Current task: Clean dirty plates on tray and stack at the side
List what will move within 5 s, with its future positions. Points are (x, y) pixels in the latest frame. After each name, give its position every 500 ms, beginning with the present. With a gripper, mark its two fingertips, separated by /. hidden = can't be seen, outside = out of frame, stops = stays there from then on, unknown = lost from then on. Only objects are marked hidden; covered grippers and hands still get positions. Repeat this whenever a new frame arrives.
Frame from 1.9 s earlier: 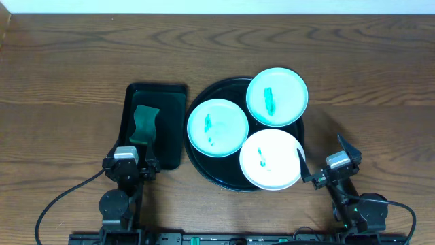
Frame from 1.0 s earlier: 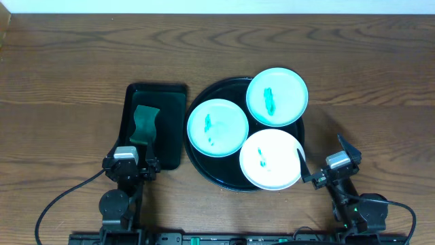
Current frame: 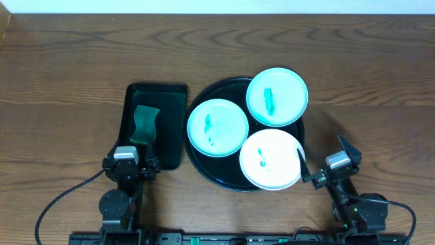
robot's left gripper: (121, 140)/(149, 139) (121, 140)/(149, 139) (121, 140)/(149, 139) (121, 140)/(149, 139) (124, 141)/(151, 141) (127, 143)/(154, 144) (123, 137)/(152, 137) (120, 112)/(149, 109) (131, 113)/(159, 109) (129, 115)/(156, 112) (127, 122)/(150, 117)
robot's right gripper: (299, 148)/(335, 134) (299, 148)/(335, 134) (299, 148)/(335, 134) (298, 149)/(334, 134) (296, 150)/(331, 134) (296, 150)/(331, 135) (294, 149)/(330, 131) (287, 122)/(316, 97) (278, 110)/(301, 97) (252, 109)/(272, 106) (246, 120)/(256, 119)

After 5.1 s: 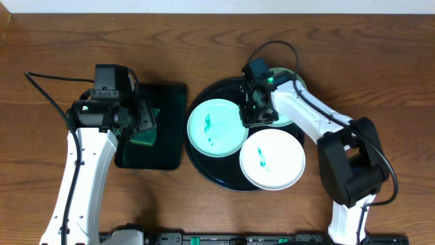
green sponge: (145, 125) (145, 125) (145, 125) (145, 125) (144, 126) (144, 126) (149, 124) (157, 120) (192, 126) (210, 132) (215, 133)
robot's left gripper: (127, 122)/(150, 117) (124, 123)/(147, 117) (132, 127)/(152, 123) (139, 122)/(156, 120) (137, 124)/(153, 122) (145, 127)/(147, 126) (137, 111)/(139, 111) (155, 116)/(156, 115) (196, 123)/(198, 122) (207, 129)/(208, 128) (222, 127)/(224, 127)
robot's right gripper: (244, 123)/(254, 122) (245, 127)/(245, 127) stops

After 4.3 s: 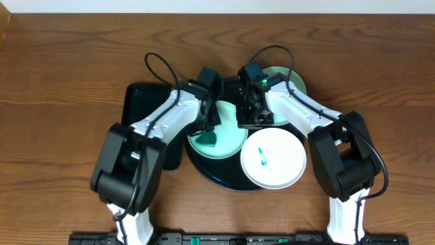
green sponge: (208, 131) (213, 132) (218, 134) (224, 135) (192, 126) (160, 118) (148, 114) stops
mint green plate: (217, 130) (218, 130) (218, 130) (218, 130) (221, 124) (224, 119) (225, 104) (227, 98) (254, 85) (308, 95) (336, 115)
robot's left gripper: (205, 128)/(206, 128) (225, 126)/(226, 125) (204, 135)/(206, 134) (225, 131)/(227, 131) (194, 120)/(195, 120) (144, 110)/(146, 109) stops
robot's right gripper: (246, 125)/(246, 125) (246, 125)/(246, 125) (246, 125)/(246, 125) (247, 125)/(247, 125) (247, 125)/(247, 125) (249, 120)/(249, 120) (252, 96)/(252, 96) (244, 96)/(244, 96) (267, 89)/(267, 89) (362, 93)/(362, 93) (364, 134)/(364, 134)

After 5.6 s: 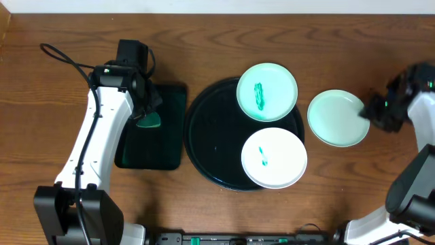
green sponge: (148, 112) (148, 110) (148, 109) (148, 109) (148, 108) (152, 109) (181, 115) (205, 117) (214, 116) (219, 116) (218, 119)
mint green plate: (267, 92) (267, 92) (267, 92) (265, 92) (249, 100) (229, 113) (225, 117) stops
robot's left gripper: (143, 108)/(145, 107) (143, 105)/(145, 104) (143, 104)/(145, 103) (143, 104)/(145, 103) (144, 103)/(145, 102) (145, 104)/(147, 103) (183, 103)/(185, 103) (210, 121)/(211, 121) (230, 120)/(231, 120) (207, 118)/(208, 118) (227, 119)/(229, 119)
robot's right gripper: (360, 114)/(372, 122) (290, 70)/(306, 68) (294, 88)/(298, 87) (291, 84)/(294, 83) (285, 90)/(285, 90) (252, 105)/(252, 105) (254, 116)/(254, 116) stops

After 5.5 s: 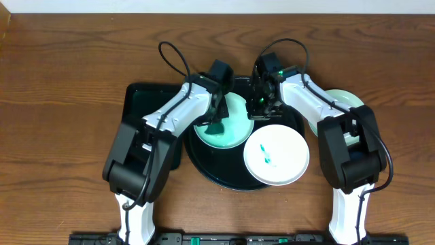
green sponge: (216, 121) (215, 121) (224, 125) (207, 118) (168, 109) (147, 105) stops
mint green plate: (224, 120) (223, 121) (223, 122) (223, 122) (224, 122) (233, 106) (245, 83) (245, 87) (239, 108) (294, 100) (337, 107)
robot's left gripper: (212, 119)/(213, 119) (227, 111)/(228, 111) (222, 124)/(224, 123) (201, 122)/(203, 122) (161, 100)/(162, 100) (138, 101)/(140, 100) stops
robot's right gripper: (252, 117)/(252, 117) (252, 118)/(252, 118) (251, 118)/(251, 118) (251, 119)/(251, 119) (253, 121)/(253, 121) (263, 96)/(263, 96) (266, 82)/(266, 82) (265, 80)/(265, 80) (255, 101)/(255, 101) (327, 92)/(327, 92) (375, 126)/(375, 126)

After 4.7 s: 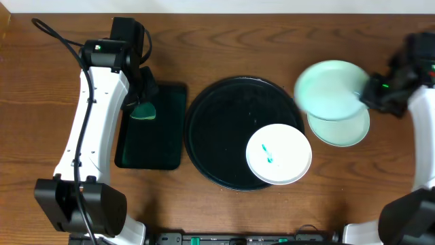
green sponge: (143, 104) (143, 104) (143, 104) (143, 104) (143, 104) (143, 104) (143, 104) (143, 104) (155, 104) (167, 105) (210, 126)
mint green plate: (332, 90) (341, 118) stops
white plate: (279, 154) (279, 154) (279, 154) (279, 154) (273, 147) (263, 135) (252, 132) (241, 135) (238, 135) stops
robot's left gripper: (138, 99)/(140, 98) (138, 98)/(140, 98) (138, 98)/(140, 97) (138, 98)/(140, 97) (138, 98)/(140, 97) (138, 98)/(140, 97) (138, 98)/(140, 97) (138, 98)/(140, 97) (138, 98)/(140, 97) (164, 99)/(166, 99) (209, 121)/(211, 121)
robot's right gripper: (372, 104)/(372, 104) (367, 133)/(369, 135) (337, 125)/(349, 132) (307, 156)/(315, 158) (308, 157)/(311, 157) (302, 144)/(302, 144) (268, 133)/(268, 133) (262, 127)/(279, 126) (265, 132)/(268, 132) (264, 133)/(264, 133) (264, 132)/(264, 132)

